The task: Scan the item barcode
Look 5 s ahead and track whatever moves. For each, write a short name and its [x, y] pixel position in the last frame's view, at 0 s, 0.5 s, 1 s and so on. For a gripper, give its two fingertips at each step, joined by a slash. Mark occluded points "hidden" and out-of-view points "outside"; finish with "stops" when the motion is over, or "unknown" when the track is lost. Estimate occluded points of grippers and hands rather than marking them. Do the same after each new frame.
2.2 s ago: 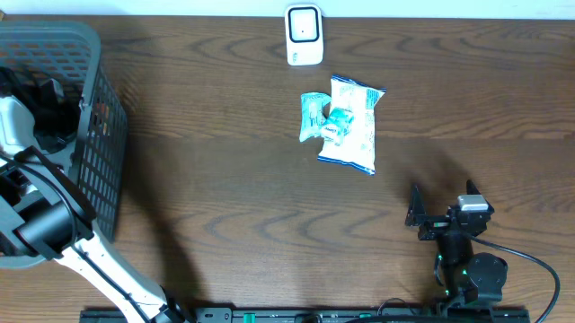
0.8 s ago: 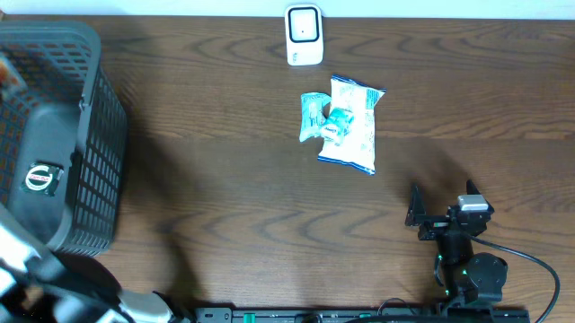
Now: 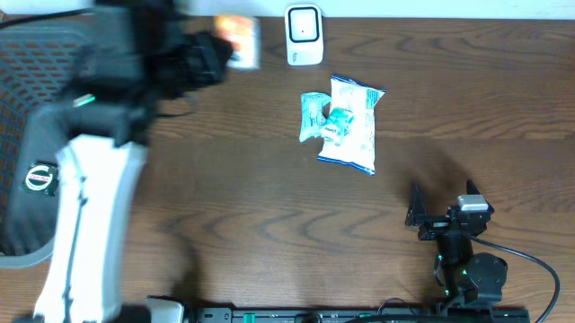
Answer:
orange tissue pack: [237, 41] [311, 109] [288, 135] [266, 162] stops
dark green box with white ring logo: [41, 179] [41, 179] [41, 179] [41, 179] [41, 179] [41, 179] [41, 179] [40, 179] [42, 177] [46, 173] [50, 169]
left gripper: [228, 39]/[230, 54] [311, 99]/[311, 113] [249, 80]/[254, 100] [187, 61]/[198, 88] [130, 87]/[135, 114] [73, 114]/[72, 140] [30, 135]/[23, 161] [25, 131]/[22, 160] [47, 148]/[40, 172] [54, 148]/[46, 172] [62, 148]/[52, 172]

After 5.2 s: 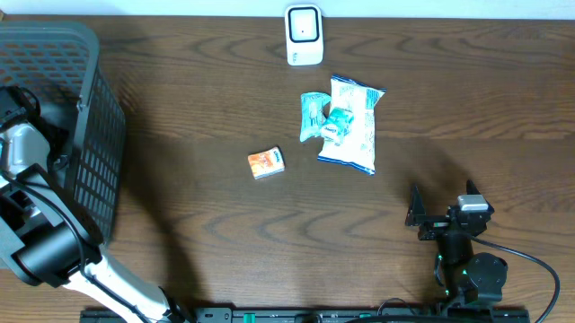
dark green box with white ring logo: [52, 167] [49, 165] [51, 168] [51, 168] hidden hidden hidden [219, 51] [266, 86] [274, 122] [276, 129]
left gripper: [65, 148]/[54, 172] [62, 146]/[50, 170] [67, 152]/[54, 172] [65, 155]/[54, 170] [53, 138]/[47, 151] [33, 107]/[36, 118] [71, 77]/[78, 89] [194, 49]/[202, 66] [270, 78]/[270, 96] [284, 110]/[273, 128] [267, 81]/[271, 106]

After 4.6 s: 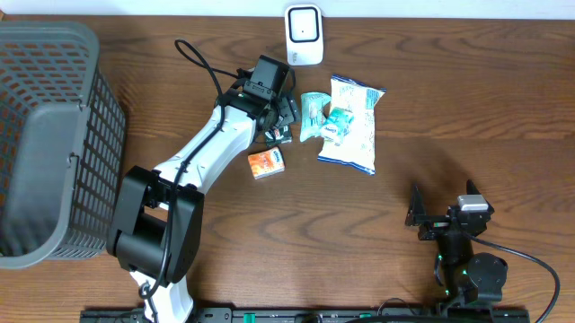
left gripper: [287, 117]/[273, 135] [248, 86]/[254, 111] [174, 106]/[186, 130] stops
right gripper: [415, 185]/[469, 180] [415, 185]/[469, 180] [415, 185]/[469, 180] [415, 185]/[469, 180] [416, 181]/[472, 175] [422, 208]/[482, 177] [434, 167]/[507, 128] [388, 112]/[424, 86] [348, 110]/[361, 94] [321, 141]/[330, 133] [304, 151]/[313, 146]

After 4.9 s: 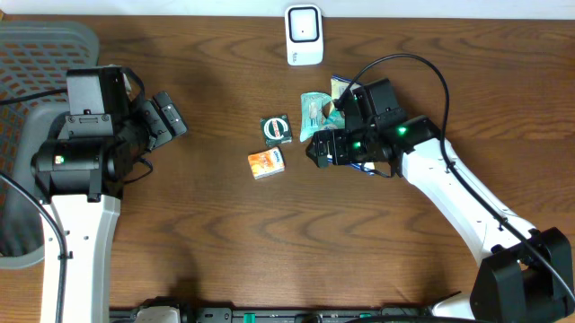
small teal tissue pack: [337, 125] [337, 125] [337, 125] [337, 125] [336, 125] [316, 132] [296, 149] [305, 152] stops
right gripper: [306, 151]/[314, 146] [311, 139]/[320, 137] [331, 113]/[337, 118] [328, 114]/[336, 121] [327, 117]/[334, 124] [305, 128]/[312, 133] [294, 129]/[301, 133] [333, 105]/[339, 110] [368, 113]/[374, 118] [355, 128]/[361, 132] [345, 125]/[352, 130]

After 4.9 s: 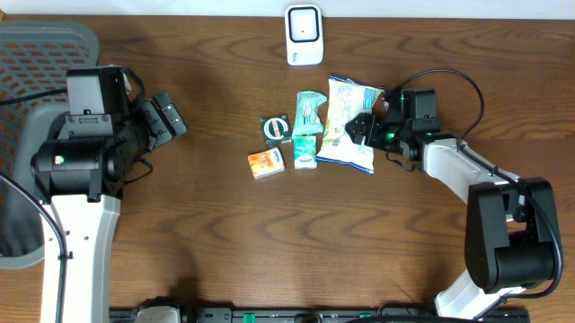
crinkled teal wipes packet: [308, 113] [308, 113] [306, 113] [304, 112] [303, 112] [303, 112] [294, 111] stops
white snack bag with blue edges: [349, 124] [349, 124] [348, 125] [346, 126] [345, 127] [344, 127] [334, 123] [363, 100] [358, 61] [338, 65] [338, 66]
right gripper: [345, 127]/[352, 131] [345, 116]/[351, 122] [349, 115]/[355, 120] [353, 114]/[359, 119] [356, 114]/[361, 118] [333, 114]/[340, 120] [331, 113]/[334, 117] [359, 91]/[363, 93] [355, 48]/[358, 52] [334, 52]/[338, 56] [335, 54]/[339, 57]

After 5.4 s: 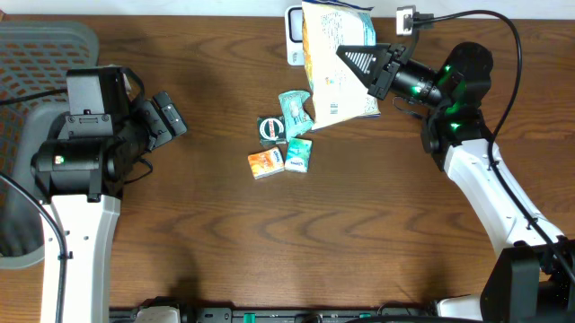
white snack bag with blue edges: [340, 64] [341, 62] [341, 64] [342, 64] [369, 97] [388, 128] [389, 132] [419, 135] [416, 137] [413, 139] [411, 140]
right gripper: [336, 51]/[340, 55] [338, 49]/[341, 53] [338, 51]/[341, 55] [339, 53]/[342, 57] [364, 108]/[367, 110] [367, 146]/[374, 144] [324, 156]/[337, 153] [340, 129]/[352, 125] [367, 130]/[376, 129] [395, 131]/[401, 133] [411, 132]/[416, 135]

